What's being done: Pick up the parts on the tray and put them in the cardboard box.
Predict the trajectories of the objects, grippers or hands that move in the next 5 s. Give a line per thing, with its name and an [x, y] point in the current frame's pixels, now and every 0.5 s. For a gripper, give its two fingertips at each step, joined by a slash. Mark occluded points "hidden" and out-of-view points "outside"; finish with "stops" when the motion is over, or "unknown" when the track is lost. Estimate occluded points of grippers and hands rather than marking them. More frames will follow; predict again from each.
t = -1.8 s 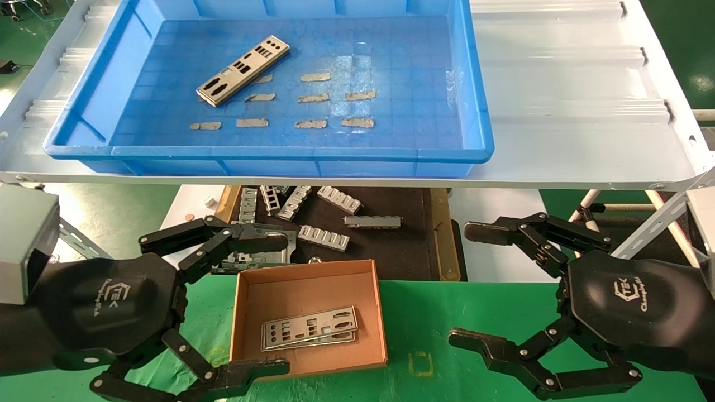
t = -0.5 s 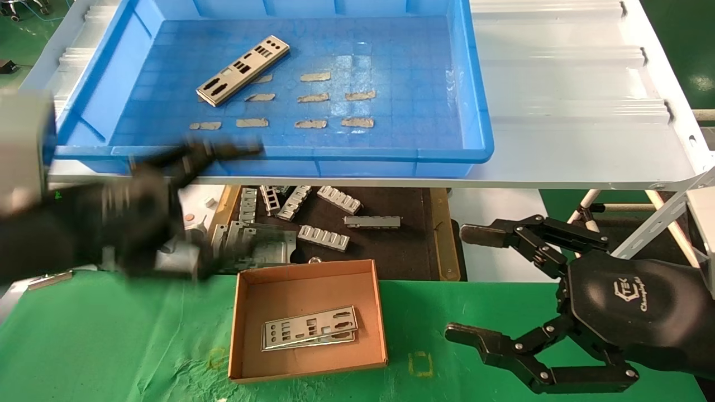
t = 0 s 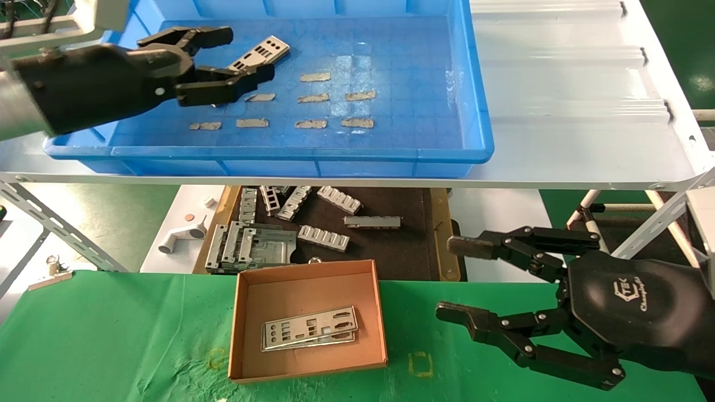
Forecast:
metal I/O shield plate: [242, 69] [242, 69] [242, 69] [242, 69] [241, 68] [236, 63] [234, 50] [242, 31] [282, 69] [293, 183] [304, 298]
left gripper: [232, 35]/[274, 71] [232, 42]/[274, 73] [226, 43]/[268, 70] [225, 45]/[265, 68] [236, 48]/[264, 65] [235, 45]/[257, 56] [234, 34]/[255, 45] [243, 14]/[262, 32] [284, 45]/[293, 80] [300, 161]/[307, 194] [316, 276]/[320, 308]
right gripper: [448, 245]/[437, 310] [440, 265]/[436, 287] [440, 269]/[437, 283] stops

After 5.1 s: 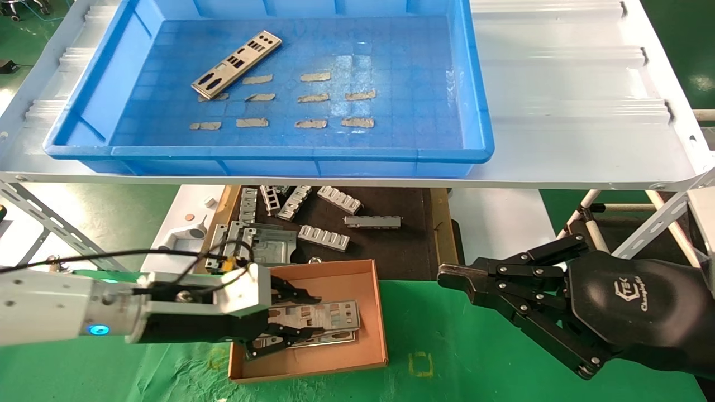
left gripper: [320, 299]/[323, 331] [319, 303]/[322, 331] [314, 298]/[318, 334] [312, 284]/[316, 335] [312, 268]/[319, 335] [312, 252]/[321, 335] [304, 247]/[311, 346] [295, 244]/[298, 359] [287, 242]/[287, 369] stops
right gripper: [439, 272]/[438, 279] [439, 272]/[438, 279] [439, 272]/[438, 279] [442, 265]/[439, 288] [448, 253]/[440, 304] [454, 240]/[441, 320] [458, 236]/[444, 327] [462, 233]/[447, 333] stops

